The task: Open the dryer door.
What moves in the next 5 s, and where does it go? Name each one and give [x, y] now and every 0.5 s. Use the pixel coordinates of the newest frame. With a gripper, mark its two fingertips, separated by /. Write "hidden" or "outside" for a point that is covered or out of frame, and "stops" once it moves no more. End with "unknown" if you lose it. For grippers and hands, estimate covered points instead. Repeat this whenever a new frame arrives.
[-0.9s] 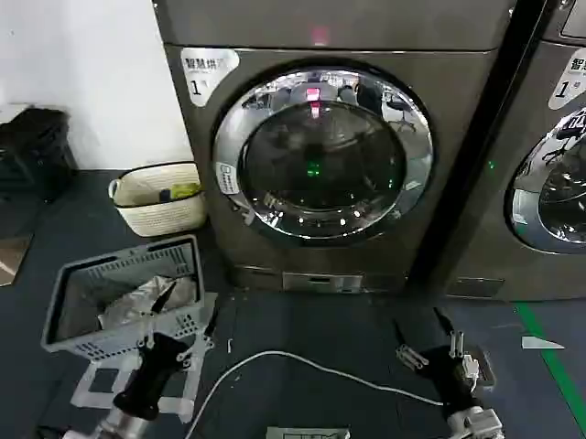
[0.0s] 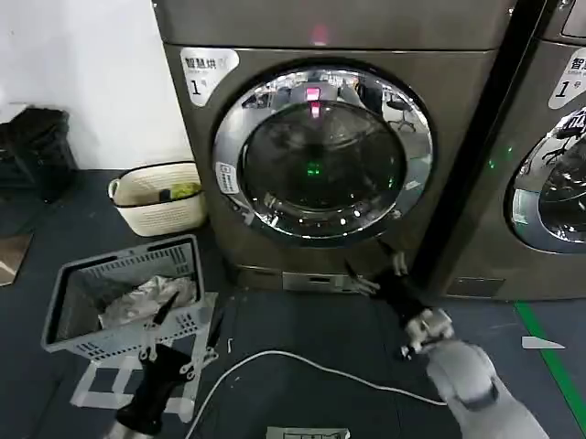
round chrome-rimmed dryer door: [322, 155] [322, 155] [322, 155] [323, 155] [325, 154] [325, 156] [322, 165] [324, 182] [330, 198] [333, 200] [342, 212]
left gripper: [179, 292]/[223, 314] [173, 293]/[217, 313] [170, 294]/[214, 314] [165, 294]/[210, 315] [158, 294]/[205, 313] [145, 291]/[194, 309] [104, 280]/[156, 297] [89, 263]/[140, 278] [128, 237]/[170, 253] [192, 216]/[229, 249] [259, 212]/[286, 251]
right gripper: [346, 262]/[378, 240] [303, 232]/[335, 208] [274, 213]/[304, 190] [254, 206]/[282, 184] [235, 201]/[262, 178] [221, 205]/[245, 178] [229, 241]/[244, 201] [250, 280]/[254, 231] [309, 302]/[316, 256] [425, 325]/[451, 282] outside

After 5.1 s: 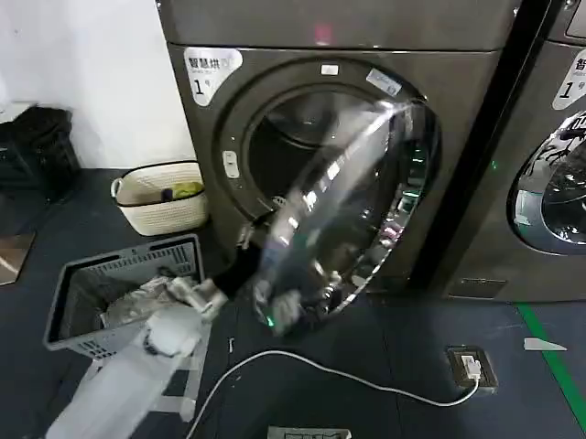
round chrome-rimmed dryer door: [344, 215] [425, 237] [505, 259] [537, 233] [544, 209] stops
left gripper: [273, 212]/[298, 252] [346, 224]/[372, 268] [418, 235]/[446, 285] [467, 226]/[501, 269] [459, 222]/[477, 261] [497, 230]/[523, 275] [376, 252]/[394, 302] [252, 272]/[266, 307] [180, 274]/[160, 297] [163, 273]/[127, 299] [160, 277]/[129, 301]

